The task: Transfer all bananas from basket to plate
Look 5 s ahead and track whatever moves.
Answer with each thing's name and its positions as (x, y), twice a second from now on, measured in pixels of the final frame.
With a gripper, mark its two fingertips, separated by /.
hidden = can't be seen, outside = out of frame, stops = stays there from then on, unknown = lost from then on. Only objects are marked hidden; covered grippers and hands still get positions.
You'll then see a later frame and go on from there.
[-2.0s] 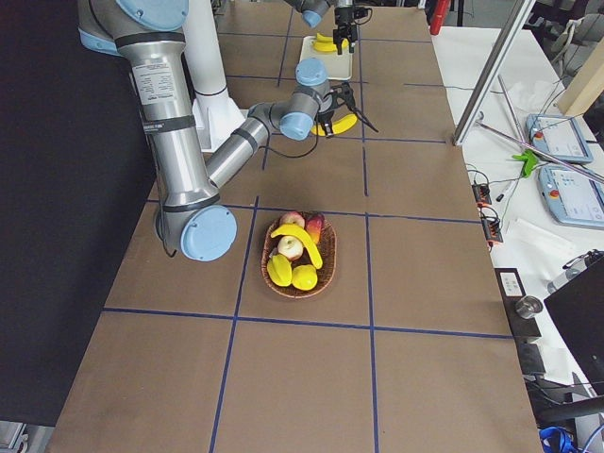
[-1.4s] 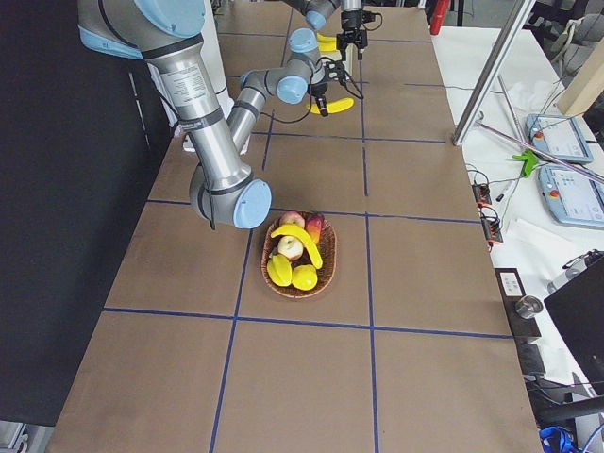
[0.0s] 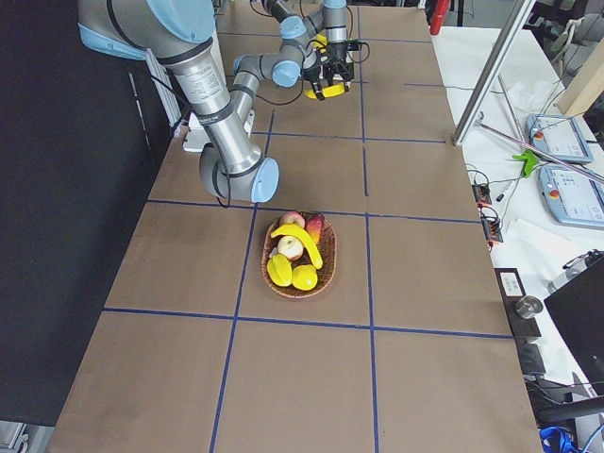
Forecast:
yellow banana: (327, 92) (327, 89) (327, 87) (327, 85) (330, 71) (333, 56) stops
robot's left gripper: (329, 93)/(344, 94) (334, 95)/(339, 96) (334, 95)/(339, 95) (332, 90)/(337, 90) (335, 80)/(339, 81) (336, 63)/(339, 65) (338, 49)/(340, 51) (338, 53)/(340, 55) (335, 52)/(338, 54) (332, 43)/(338, 47) (335, 39)/(341, 42)
robot's right gripper: (320, 92)/(322, 100) (320, 91)/(323, 100) (318, 83)/(323, 101) (319, 86)/(323, 105) (320, 101)/(326, 119) (320, 120)/(329, 138) (320, 124)/(329, 142) (321, 125)/(329, 143) (320, 125)/(329, 143) (318, 127)/(327, 146) (307, 157)/(316, 176)

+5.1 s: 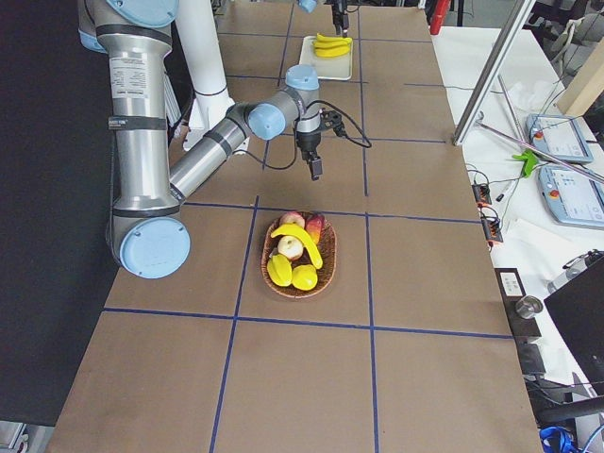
yellow banana: (303, 240) (303, 240) (303, 240) (303, 240) (303, 240) (303, 240) (303, 240) (303, 236) (303, 229) (303, 221) (308, 190)
robot's right gripper: (306, 160)/(315, 179) (310, 191)/(318, 208) (311, 214)/(319, 227) (307, 226)/(315, 237) (302, 230)/(311, 239) (300, 232)/(308, 241) (298, 234)/(305, 242) (298, 237)/(303, 242) (297, 230)/(301, 235) (299, 219)/(303, 223) (305, 187)/(308, 194)

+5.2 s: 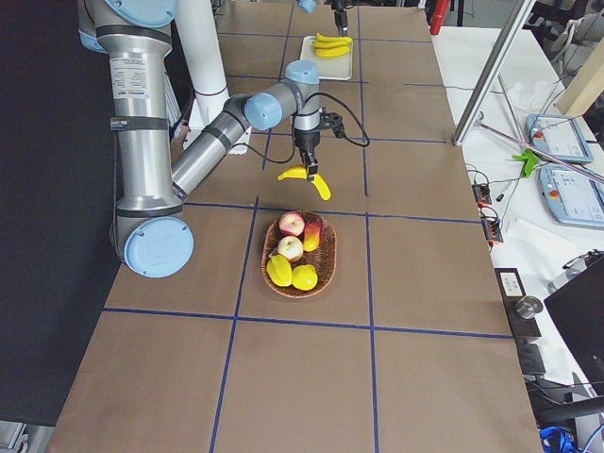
yellow banana: (310, 178) (317, 159) (324, 140) (332, 121) (331, 109) (331, 99) (330, 94) (330, 93) stops
robot's left gripper: (338, 39)/(342, 40) (340, 44)/(343, 45) (340, 55)/(346, 54) (339, 66)/(351, 63) (338, 77)/(352, 74) (333, 85)/(348, 83) (327, 95)/(343, 93) (327, 97)/(340, 95) stops
robot's right gripper: (308, 173)/(311, 181) (326, 150)/(328, 160) (327, 134)/(327, 144) (324, 114)/(325, 124) (322, 98)/(322, 107) (322, 90)/(322, 99) (322, 86)/(322, 96) (322, 86)/(321, 96) (321, 86)/(321, 95) (321, 81)/(321, 100) (322, 80)/(321, 104)

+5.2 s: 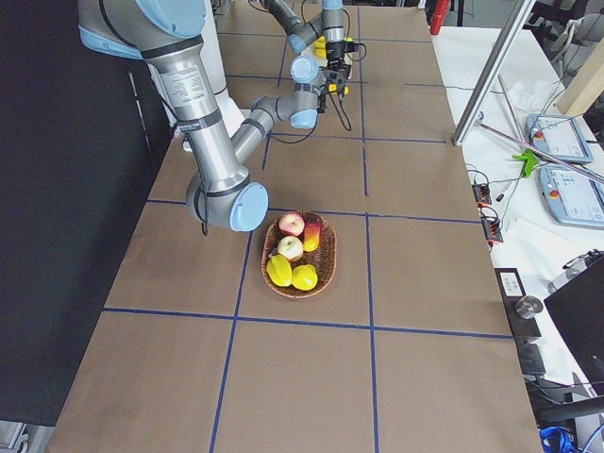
yellow banana: (333, 89) (332, 76) (332, 63) (332, 55) (333, 53) (333, 54) stops
robot's left gripper: (333, 95)/(339, 95) (337, 84)/(342, 84) (333, 69)/(337, 71) (331, 57)/(334, 60) (335, 55)/(339, 58) (336, 56)/(340, 59) (336, 55)/(342, 59) (337, 43)/(345, 49) (336, 25)/(338, 32) (331, 10)/(328, 18) outside/(324, 3)
robot's right gripper: (326, 84)/(325, 107) (336, 101)/(332, 123) (328, 122)/(329, 142) (322, 158)/(329, 177) (319, 180)/(330, 200) (319, 181)/(330, 201) (319, 181)/(330, 201) (321, 183)/(332, 204) (320, 207)/(334, 230) (321, 236)/(337, 261) (317, 255)/(334, 283)

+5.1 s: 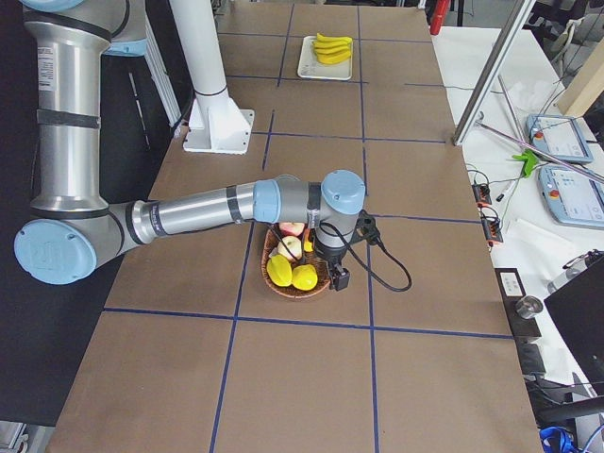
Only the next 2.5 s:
robot's right gripper: (317, 258)/(333, 286) (313, 284)/(322, 317) (312, 291)/(319, 325) (312, 294)/(318, 328) (320, 295)/(326, 329) (320, 294)/(326, 328)

